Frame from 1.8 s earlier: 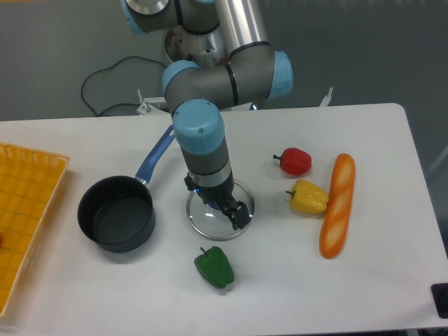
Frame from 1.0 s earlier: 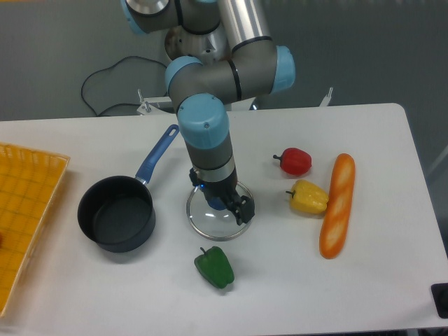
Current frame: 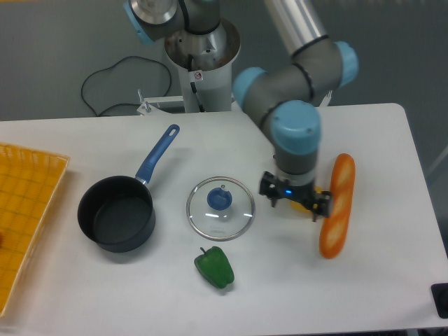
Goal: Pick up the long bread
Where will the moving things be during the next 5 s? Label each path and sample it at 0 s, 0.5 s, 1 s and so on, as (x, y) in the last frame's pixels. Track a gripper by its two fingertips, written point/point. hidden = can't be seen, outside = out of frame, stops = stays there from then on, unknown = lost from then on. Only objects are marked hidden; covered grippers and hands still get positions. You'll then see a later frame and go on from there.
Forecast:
gripper: (313, 217)/(275, 204) (348, 226)/(310, 215) (358, 231)/(320, 220) (354, 234)/(317, 222) (355, 234)/(318, 223) (349, 236)/(313, 224) (349, 236)/(314, 225) (350, 236)/(315, 225) (351, 236)/(315, 224) (375, 216)/(339, 204) (379, 196)/(345, 181)

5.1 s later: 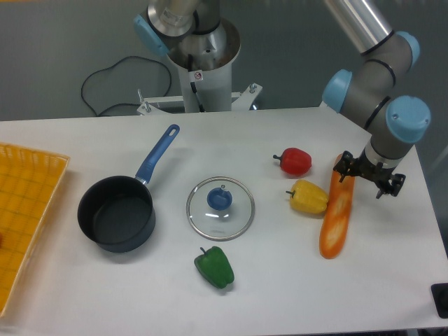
long bread loaf: (337, 206) (337, 206) (337, 206) (337, 206) (337, 206) (337, 206) (337, 206) (339, 209) (342, 214) (352, 214) (346, 212)
gripper: (377, 194)/(343, 179) (367, 183)/(336, 166) (364, 180)/(333, 163) (381, 177)/(349, 160) (371, 179)/(341, 161) (365, 182)/(335, 164) (364, 182)/(335, 164) (359, 183)/(336, 168) (352, 176)/(352, 175) (363, 171)/(363, 171) (367, 168)/(367, 168)

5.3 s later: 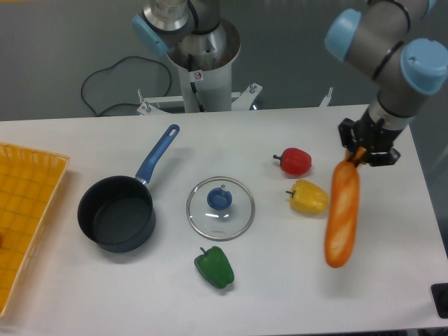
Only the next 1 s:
long bread loaf: (343, 211) (303, 219) (277, 227)
gripper: (353, 161)/(353, 161) (305, 174)/(305, 174) (295, 178)/(295, 178)

